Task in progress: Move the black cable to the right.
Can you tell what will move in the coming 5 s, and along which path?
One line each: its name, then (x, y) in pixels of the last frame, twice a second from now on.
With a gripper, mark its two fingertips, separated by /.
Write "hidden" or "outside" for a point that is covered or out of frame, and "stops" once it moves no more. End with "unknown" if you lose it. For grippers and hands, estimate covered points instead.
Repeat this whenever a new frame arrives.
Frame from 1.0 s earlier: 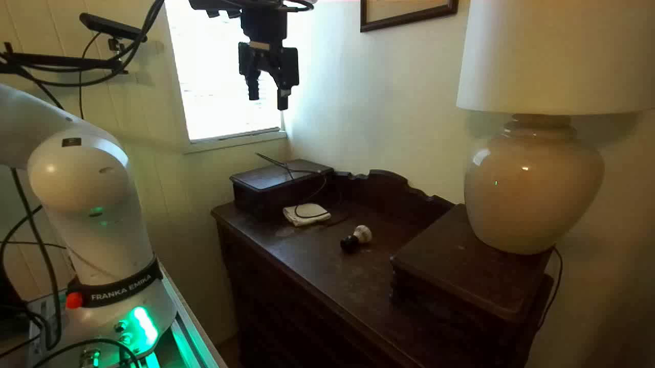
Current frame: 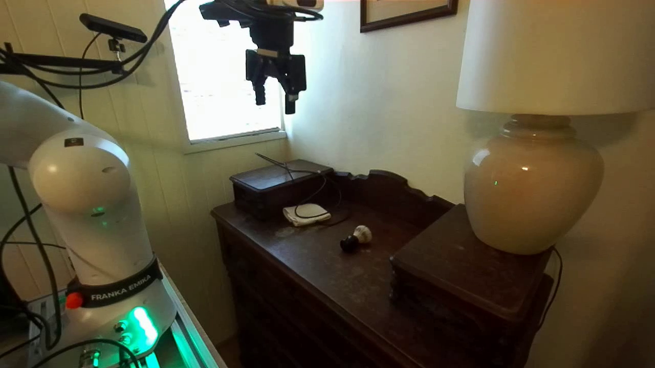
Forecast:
gripper: (291, 114)/(265, 106) (327, 141)/(299, 137) (325, 161)/(298, 154) (326, 158)/(299, 152) (326, 159)/(299, 152) (321, 176)/(297, 167) (322, 190)/(301, 180) (318, 196)/(302, 186) (315, 199)/(306, 193) (313, 198)/(310, 196) (317, 191)/(316, 191)

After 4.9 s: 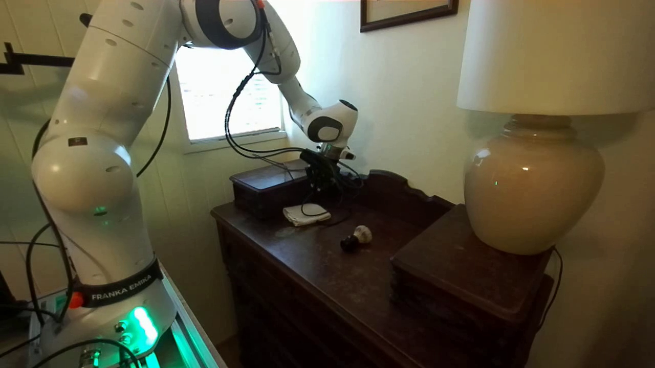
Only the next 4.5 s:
black cable: (314, 195) (315, 189) (319, 192) (336, 199) (360, 202) (380, 209) (383, 227) (381, 241) stops
black and white doorknob: (356, 239) (356, 239) (356, 239) (362, 242) (374, 248) (384, 252) stops
gripper: (315, 194)/(314, 194) (320, 180)/(319, 180) (324, 173)/(322, 172) (337, 171)/(336, 171) (362, 173)/(361, 172) (402, 198)/(400, 197) (401, 202)/(400, 202) (403, 203)/(392, 197) (374, 182)/(353, 174) (328, 158)/(305, 147)

